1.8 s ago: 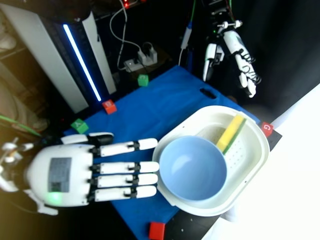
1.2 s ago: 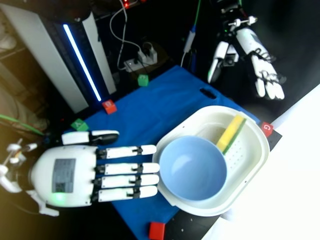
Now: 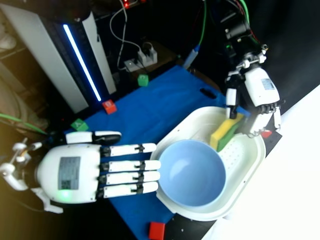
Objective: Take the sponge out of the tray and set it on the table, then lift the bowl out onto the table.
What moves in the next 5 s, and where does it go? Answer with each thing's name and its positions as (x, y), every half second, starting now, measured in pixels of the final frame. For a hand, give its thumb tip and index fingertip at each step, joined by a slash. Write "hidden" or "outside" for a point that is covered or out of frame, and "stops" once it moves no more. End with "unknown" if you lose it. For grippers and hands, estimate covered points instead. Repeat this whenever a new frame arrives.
yellow and green sponge: (226, 133) (229, 113) (195, 86) (174, 91) (176, 93) (179, 95) stops
white perforated tray: (208, 164) (208, 164) (208, 164) (208, 164) (212, 166) (215, 169) stops
left robot hand: (121, 136)/(156, 147) (121, 136)/(156, 145) (122, 137)/(157, 145) (122, 133)/(157, 145) (122, 134)/(157, 145) (122, 135)/(157, 145) (138, 134)/(178, 144) (154, 133)/(199, 143) (164, 139)/(208, 151) (172, 144)/(212, 157) (171, 149)/(212, 159)
right robot hand: (231, 118)/(241, 130) (232, 101)/(241, 115) (201, 73)/(204, 86) (181, 78)/(181, 92) (176, 71)/(194, 87) (171, 64)/(207, 83) (180, 70)/(224, 86) (188, 76)/(240, 89) (191, 78)/(246, 89) (190, 78)/(245, 89) (190, 79)/(243, 90)

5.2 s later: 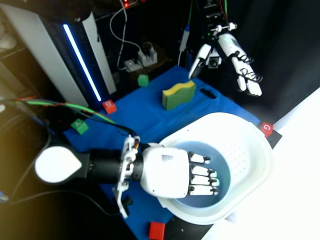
light blue bowl: (196, 175) (201, 176) (202, 178) (199, 175) (199, 171) (188, 157) (169, 120) (150, 108) (146, 112) (143, 112) (140, 113)
white perforated tray: (213, 168) (211, 168) (209, 170) (206, 172) stops
left robot hand: (167, 151)/(210, 160) (172, 156)/(212, 159) (174, 158)/(198, 154) (177, 151)/(197, 149) (180, 143)/(195, 143) (169, 129)/(184, 129) (149, 97)/(162, 99) (132, 89)/(145, 91) (131, 95)/(149, 95) (109, 89)/(138, 97) (86, 83)/(128, 99)
right robot hand: (190, 79)/(243, 90) (190, 79)/(243, 90) (190, 79)/(241, 89) (190, 78)/(241, 88) (190, 78)/(240, 88) (191, 79)/(240, 89) (190, 78)/(239, 87) (190, 76)/(239, 85) (190, 76)/(238, 86) (185, 70)/(236, 74) (180, 63)/(233, 61)

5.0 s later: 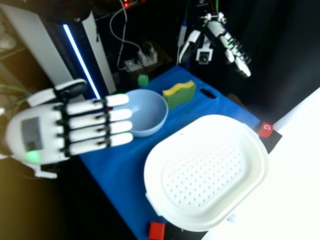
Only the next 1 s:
left robot hand: (86, 83)/(128, 99) (70, 85)/(99, 91) (53, 50)/(82, 43)
right robot hand: (180, 63)/(233, 61) (183, 44)/(236, 33) outside

